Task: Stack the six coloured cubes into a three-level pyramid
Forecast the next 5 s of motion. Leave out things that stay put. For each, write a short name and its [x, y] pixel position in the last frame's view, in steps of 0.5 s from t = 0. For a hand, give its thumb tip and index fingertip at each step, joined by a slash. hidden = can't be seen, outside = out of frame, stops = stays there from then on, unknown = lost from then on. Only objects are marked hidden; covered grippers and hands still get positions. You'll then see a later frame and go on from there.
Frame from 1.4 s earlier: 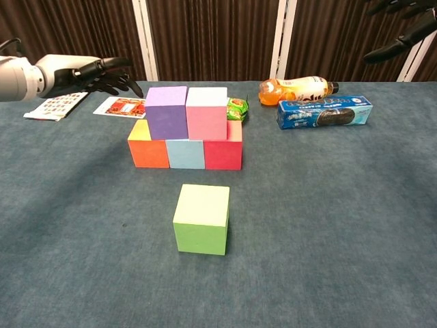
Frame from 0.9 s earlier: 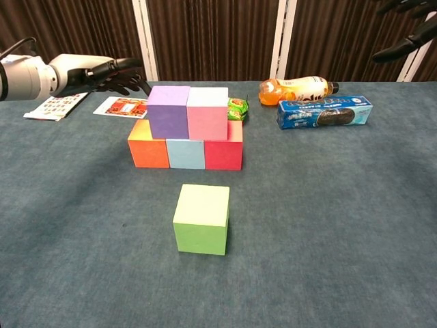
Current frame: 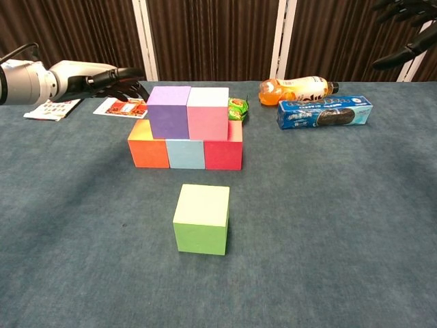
green cube: [201, 219] [201, 219] [201, 219] [201, 219] [198, 217] [206, 123] [204, 67] [191, 65] [186, 72] stops
left robot hand: [143, 72]/[149, 102] [115, 64]/[128, 93] [40, 60]/[61, 82] [8, 70]/[38, 87] [2, 68]/[30, 82] [4, 69]/[34, 84] [3, 74]/[31, 90] [0, 79]/[25, 95] [0, 80]/[24, 95] [0, 83]/[25, 98] [0, 85]/[25, 101]
right robot hand: [374, 66]/[373, 8] [367, 96]/[354, 36] [325, 204]/[283, 132] [241, 241]/[221, 172] [203, 235]/[203, 186] [214, 136]/[207, 87] [212, 73]/[206, 34] [196, 66]/[195, 36] [191, 73]/[190, 44] stops

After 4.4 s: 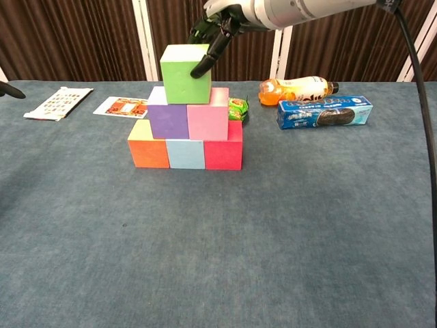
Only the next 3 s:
left robot hand: [0, 82]/[25, 97] [0, 85]/[25, 100] [0, 86]/[26, 102] [0, 90]/[26, 106] [0, 83]/[20, 97] outside outside
right robot hand: [192, 74]/[190, 46] [194, 75]/[191, 46] [190, 74]/[187, 45] [192, 81]/[190, 49] [197, 70]/[189, 32] [345, 56]/[355, 3] outside

